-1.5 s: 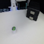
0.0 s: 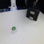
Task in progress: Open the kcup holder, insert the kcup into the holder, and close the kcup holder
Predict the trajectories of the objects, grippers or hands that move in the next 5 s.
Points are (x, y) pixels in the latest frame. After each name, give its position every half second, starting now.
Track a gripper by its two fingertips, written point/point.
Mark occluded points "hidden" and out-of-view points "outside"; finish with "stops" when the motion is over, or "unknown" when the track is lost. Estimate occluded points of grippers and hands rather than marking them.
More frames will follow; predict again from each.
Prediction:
black k-cup holder drawer with silver handle: (33, 12) (33, 12) (33, 12) (33, 12) (33, 12) (33, 12) (33, 12) (33, 13) (32, 14) (32, 15) (32, 16)
robot gripper: (26, 6)/(33, 7) (28, 7)/(35, 8) (30, 8)/(36, 10) (31, 11)/(36, 13) (30, 13)/(35, 15) (30, 13)/(35, 15) (30, 13)/(35, 15) (30, 15)/(34, 16) (29, 17)/(34, 19) (28, 19)/(34, 21) (28, 20)/(33, 23)

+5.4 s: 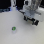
white k-cup with green lid: (14, 30) (14, 30) (14, 30) (14, 30) (14, 30) (14, 30) (14, 30) (14, 30) (14, 30) (15, 28) (19, 21)
robot gripper: (27, 22)/(33, 24) (25, 21)/(32, 26) (22, 21)/(28, 28) (20, 22)/(23, 30) (18, 22)/(19, 31) (16, 24)/(17, 32) (14, 25)/(14, 34) (13, 27)/(13, 35) (13, 29)/(13, 33) (15, 26)/(15, 30) (19, 19)/(19, 23)

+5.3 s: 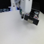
white k-cup with green lid: (22, 16) (27, 11) (31, 9) (33, 9) (34, 10) (33, 11) (34, 11) (34, 10) (33, 11) (32, 13) (32, 14)
robot gripper: (21, 14)/(22, 18) (26, 9)/(29, 12) (29, 8)/(33, 10) (31, 8)/(35, 10) (32, 9)/(36, 10) (32, 11)/(36, 12) (32, 10)/(36, 11) (32, 9)/(36, 11) (31, 11)/(35, 12) (31, 12)/(35, 14) (31, 12)/(36, 14)

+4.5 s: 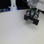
white k-cup with green lid: (32, 13) (32, 14) (32, 14) (32, 15) (32, 15) (32, 15) (32, 15) hidden hidden hidden hidden
black k-cup holder drawer with silver handle: (32, 17) (32, 17) (32, 17) (32, 17) (32, 17) (32, 17) (32, 17) (32, 17) (32, 16) (32, 15) (33, 14)
robot gripper: (31, 12)/(35, 14) (31, 12)/(36, 14) (31, 12)/(37, 14) (30, 12)/(36, 14) (28, 13)/(36, 16) (27, 17)/(35, 20) (27, 20)/(35, 24) (28, 21)/(35, 24) (28, 21)/(35, 22) (30, 19)/(36, 20) (32, 17)/(38, 18)

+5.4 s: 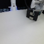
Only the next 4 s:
robot gripper: (34, 15)/(39, 15) (34, 14)/(40, 14) (35, 13)/(41, 13) (35, 13)/(41, 13) (37, 14)/(42, 14) (38, 14)/(43, 14) (38, 14)/(43, 14) (38, 14)/(43, 14) (38, 14)/(43, 14)

